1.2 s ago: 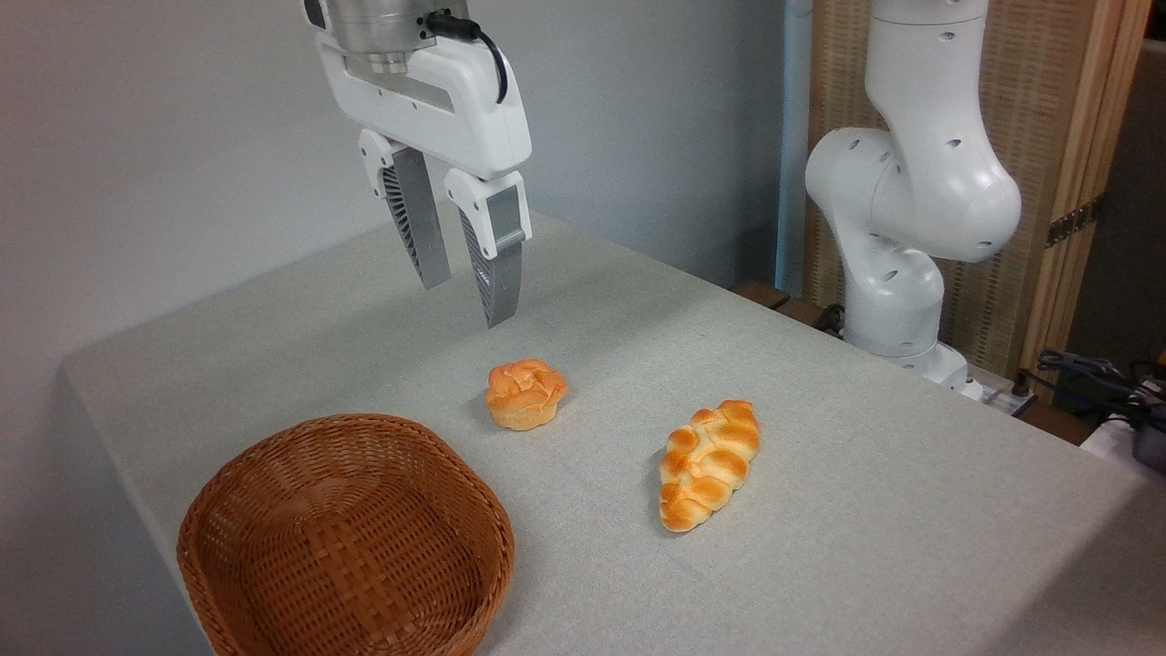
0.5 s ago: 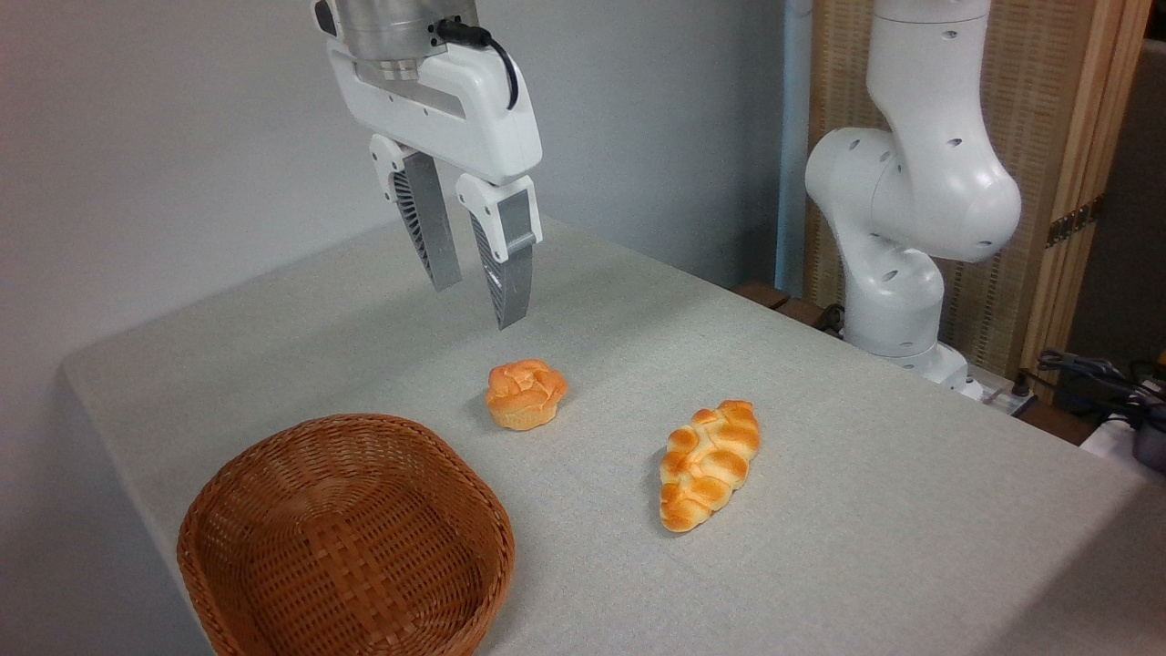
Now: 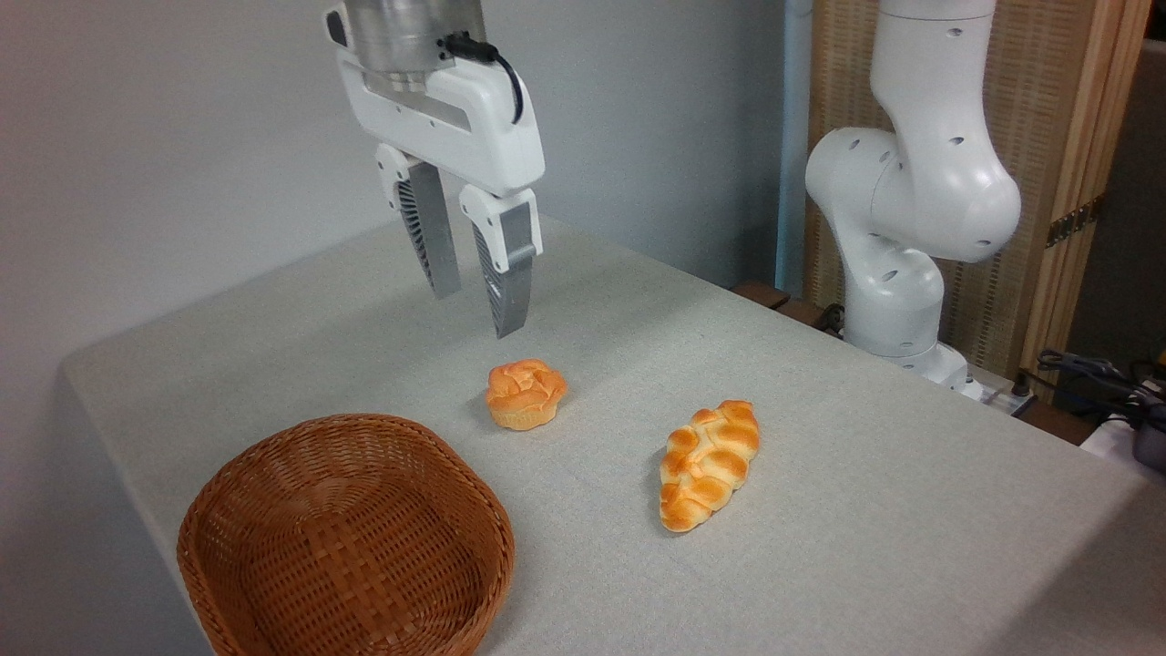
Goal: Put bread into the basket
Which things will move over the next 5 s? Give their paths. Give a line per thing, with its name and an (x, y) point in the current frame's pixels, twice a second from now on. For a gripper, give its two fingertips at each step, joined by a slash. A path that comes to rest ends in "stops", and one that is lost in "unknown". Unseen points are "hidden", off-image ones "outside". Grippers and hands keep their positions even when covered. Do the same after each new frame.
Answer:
small round bread roll: (527, 394) (527, 394) (527, 394) (527, 394) (527, 394) (527, 395) (527, 394) (531, 388) (522, 367) (424, 374) (343, 436)
white gripper with grey fingers: (448, 293)/(510, 332) (497, 317)/(545, 357) (510, 354)/(550, 395) (508, 350)/(550, 392) (508, 358)/(546, 396) (508, 367)/(541, 401) (509, 373)/(537, 402) (515, 368)/(537, 389) (508, 349)/(526, 364) (414, 352)/(430, 369) (335, 411)/(349, 432)

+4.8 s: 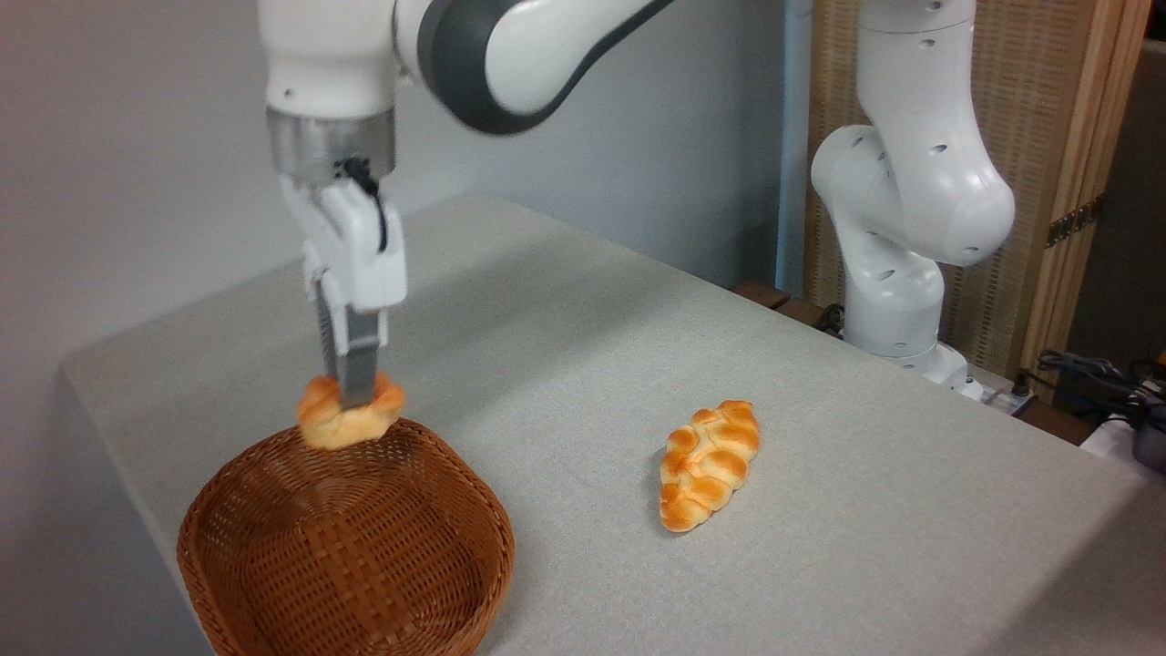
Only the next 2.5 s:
small round bread roll: (350, 410) (333, 474) (353, 541) stops
white gripper with grey fingers: (341, 384)/(357, 405) (326, 450)/(337, 472) (317, 430)/(339, 477) (333, 377)/(368, 421) (417, 282)/(472, 326) (426, 290)/(485, 332)

